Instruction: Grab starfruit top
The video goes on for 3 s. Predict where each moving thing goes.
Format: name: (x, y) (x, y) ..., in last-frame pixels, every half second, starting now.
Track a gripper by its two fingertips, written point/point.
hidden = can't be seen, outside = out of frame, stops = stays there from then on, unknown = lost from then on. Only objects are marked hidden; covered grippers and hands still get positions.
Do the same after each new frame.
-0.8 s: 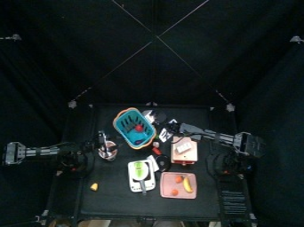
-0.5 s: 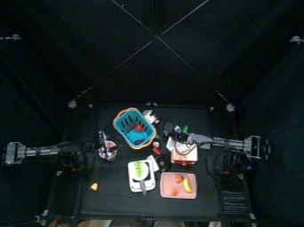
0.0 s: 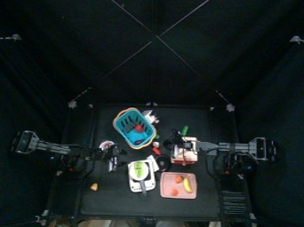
robot's left gripper: (130, 154)/(129, 165) (136, 162)/(135, 172) (139, 165)/(136, 176) (142, 168)/(139, 178) (142, 168)/(139, 178) (142, 169)/(140, 178) (142, 171)/(140, 178)

